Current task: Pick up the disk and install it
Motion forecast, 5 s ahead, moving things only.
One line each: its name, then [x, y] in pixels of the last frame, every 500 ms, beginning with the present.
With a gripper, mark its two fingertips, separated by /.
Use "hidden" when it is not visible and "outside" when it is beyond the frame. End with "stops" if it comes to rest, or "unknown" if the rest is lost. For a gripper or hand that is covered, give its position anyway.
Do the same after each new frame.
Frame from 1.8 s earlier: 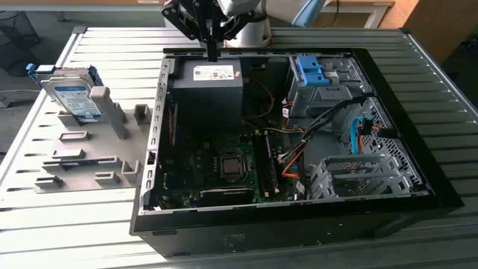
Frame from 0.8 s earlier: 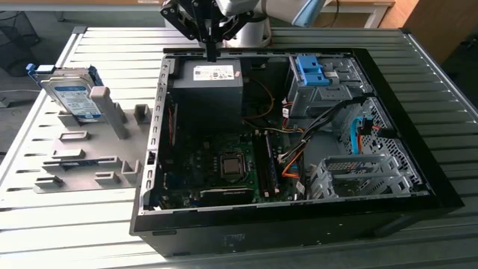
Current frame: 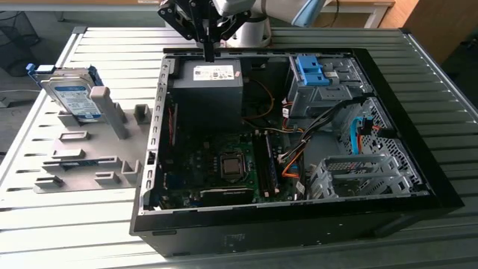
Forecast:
gripper: [216, 60]/[215, 60] [215, 60]/[215, 60] [214, 60]/[214, 60] [213, 60]/[212, 60] [211, 60]/[211, 60] [210, 60]/[210, 60] [209, 60]/[209, 60] stops

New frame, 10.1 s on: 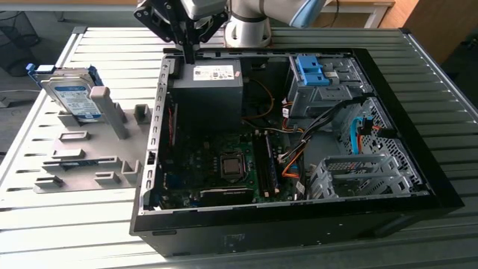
gripper: [197, 62]/[196, 62] [196, 62]/[195, 62] [194, 63]/[194, 63] [193, 63]/[193, 63] [192, 63]/[192, 63] [191, 64]/[191, 64] [190, 64]/[189, 64] [188, 65]/[188, 65] [187, 65]/[186, 65] stops

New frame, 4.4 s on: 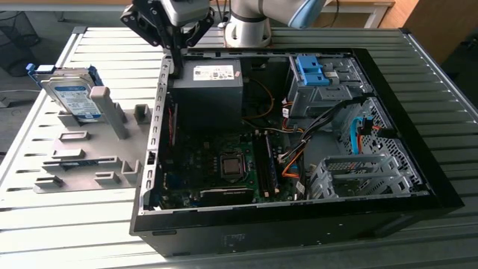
gripper: [186, 65]/[185, 65] [184, 66]/[184, 66] [183, 66]/[182, 66] [182, 66]/[181, 66] [180, 67]/[180, 67] [179, 67]/[179, 67] [178, 68]/[177, 68] [176, 68]/[176, 68] [175, 68]/[175, 68] stops

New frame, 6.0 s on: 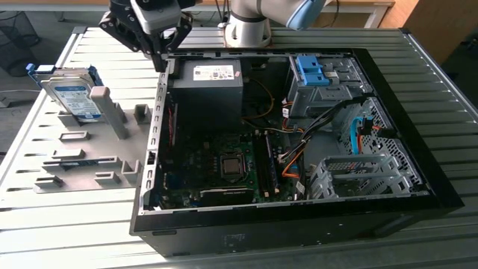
gripper: [168, 70]/[168, 70] [166, 70]/[166, 70] [164, 71]/[163, 71] [162, 71]/[162, 71] [160, 72]/[160, 72] [158, 72]/[158, 72] [156, 73]/[156, 72] [155, 73]/[154, 73] [153, 73]/[153, 73] stops

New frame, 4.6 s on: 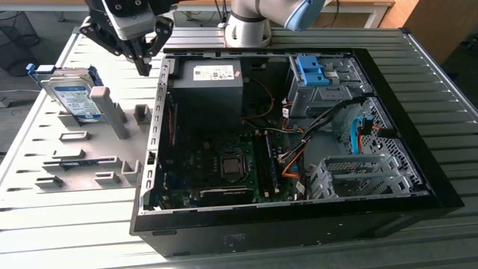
gripper: [152, 74]/[151, 74] [150, 74]/[150, 74] [148, 74]/[148, 74] [147, 75]/[146, 75] [144, 75]/[144, 75] [143, 76]/[142, 76] [141, 76]/[140, 76] [139, 76]/[138, 76] [137, 77]/[136, 77] [134, 77]/[134, 77] [132, 78]/[131, 78]

